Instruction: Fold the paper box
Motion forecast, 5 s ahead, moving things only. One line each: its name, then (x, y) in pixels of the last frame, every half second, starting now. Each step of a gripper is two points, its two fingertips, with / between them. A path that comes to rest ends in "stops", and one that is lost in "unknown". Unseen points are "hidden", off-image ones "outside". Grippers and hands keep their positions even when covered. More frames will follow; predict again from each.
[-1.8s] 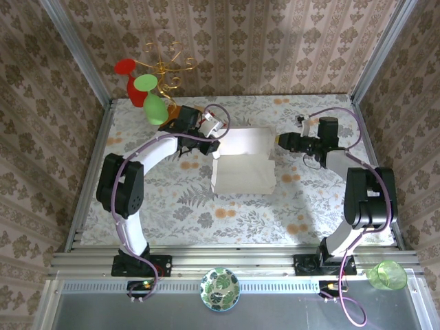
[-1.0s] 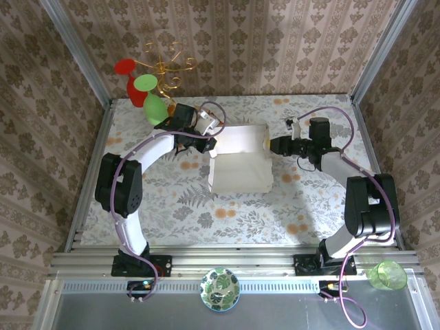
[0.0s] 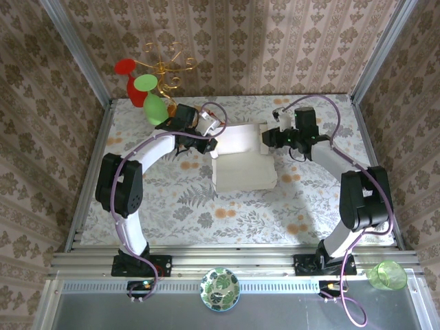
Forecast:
white paper box: (243, 157) (243, 158) (248, 159) (248, 164) (247, 167) stops
robot's left gripper: (216, 144)/(217, 145) (216, 146)/(216, 147) (221, 147)/(222, 148) (222, 158)/(223, 158) stops
robot's right gripper: (261, 135)/(266, 134) (264, 135)/(264, 135) (268, 135)/(269, 135) (268, 148)/(268, 148) (268, 151)/(269, 151) (266, 153)/(269, 153) (268, 154)/(269, 154) (270, 155)/(271, 154) (266, 160)/(271, 160) (270, 160)/(271, 160) (272, 159)/(272, 159)

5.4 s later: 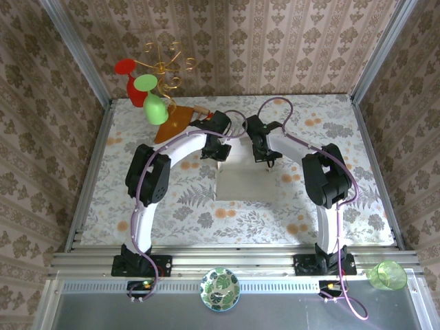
robot's left gripper: (221, 157)/(221, 158) (217, 156)/(222, 158) (214, 152)/(219, 154) (215, 153)/(219, 154) (217, 154)/(218, 154) (217, 154)/(218, 154) (215, 156)/(219, 156) (216, 155)/(217, 156) (214, 156)/(215, 156) (210, 158)/(217, 159) (214, 159)/(215, 159)

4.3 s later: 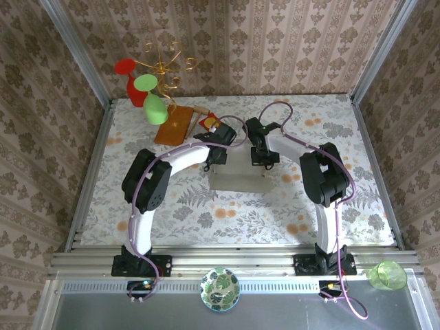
white paper box: (239, 167) (239, 167) (239, 168) (241, 170) (241, 170) (241, 169) (241, 168) (241, 169) (244, 167) (247, 159) (249, 156)
robot's left gripper: (210, 155)/(217, 157) (214, 160)/(215, 160) (213, 158)/(216, 159) (201, 126)/(214, 124) (211, 136)/(221, 131) (213, 141)/(222, 136) (217, 141)/(221, 138) (214, 135)/(222, 131) (206, 137)/(214, 133) (197, 158)/(206, 150) (212, 169)/(220, 161)
robot's right gripper: (266, 163)/(267, 162) (266, 162)/(266, 162) (265, 163)/(266, 163) (267, 163)/(268, 163) (267, 162)/(267, 162) (266, 161)/(267, 161) (266, 161)/(267, 161) (266, 161)/(267, 161) (269, 162)/(269, 162) (277, 164)/(277, 164) (274, 167)/(274, 167)

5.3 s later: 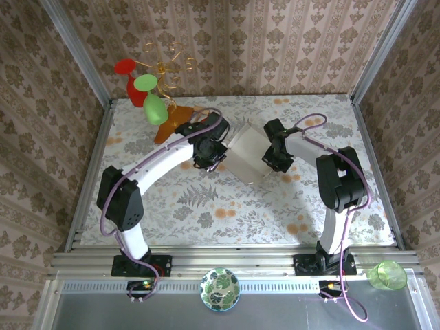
white paper box: (250, 155) (249, 154) (249, 153) (249, 153) (248, 154) (242, 153) (231, 150) (224, 149) (226, 153) stops
robot's left gripper: (217, 165)/(220, 162) (216, 160)/(216, 160) (208, 159)/(216, 151) (217, 161)/(222, 155) (218, 163)/(218, 163) (211, 152)/(212, 151) (207, 132)/(207, 133) (211, 127)/(211, 128) (222, 130)/(222, 130) (227, 129)/(227, 130) (228, 133)/(228, 133)
robot's right gripper: (273, 167)/(274, 168) (272, 168)/(273, 169) (271, 169)/(272, 169) (271, 169)/(271, 170) (270, 169)/(271, 170) (262, 157)/(271, 167) (264, 137)/(271, 146) (265, 135)/(270, 142) (266, 137)/(273, 143) (262, 146)/(271, 146) (249, 141)/(256, 136)

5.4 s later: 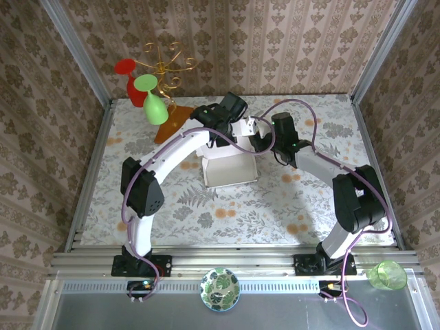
robot's left gripper: (228, 132)/(228, 134) (196, 113)/(208, 123) (188, 148)/(199, 154) (197, 143)/(205, 148) (202, 144)/(206, 146) (207, 147)/(207, 148) (204, 137)/(207, 138) (199, 140)/(205, 141) (200, 143)/(205, 144) (203, 142)/(203, 142) (203, 140)/(203, 140)

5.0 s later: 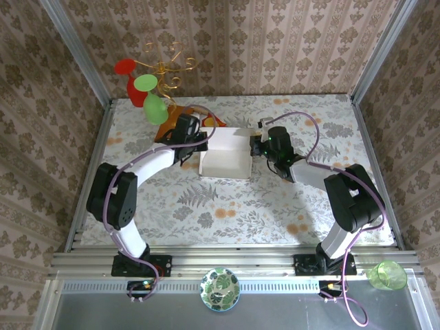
white paper box: (226, 153) (225, 157) (224, 162) (225, 165) (227, 166) (229, 165) (229, 166) (228, 168) (228, 168) (227, 170) (226, 171)
robot's left gripper: (203, 140)/(203, 140) (202, 145)/(203, 145) (201, 149)/(201, 149) (201, 153)/(201, 154) (201, 156)/(202, 156) (203, 154)/(203, 154) (204, 153)/(204, 153) (205, 152)/(205, 152) (205, 151)/(205, 151) (206, 152)/(206, 152) (206, 156)/(206, 156)
robot's right gripper: (252, 136)/(253, 136) (252, 139)/(252, 139) (250, 142)/(250, 141) (249, 146)/(251, 146) (250, 155)/(255, 155) (266, 123)/(274, 128) (258, 137)/(262, 144) (255, 151)/(258, 158) (252, 154)/(254, 159) (251, 158)/(254, 162) (252, 162)/(254, 165)

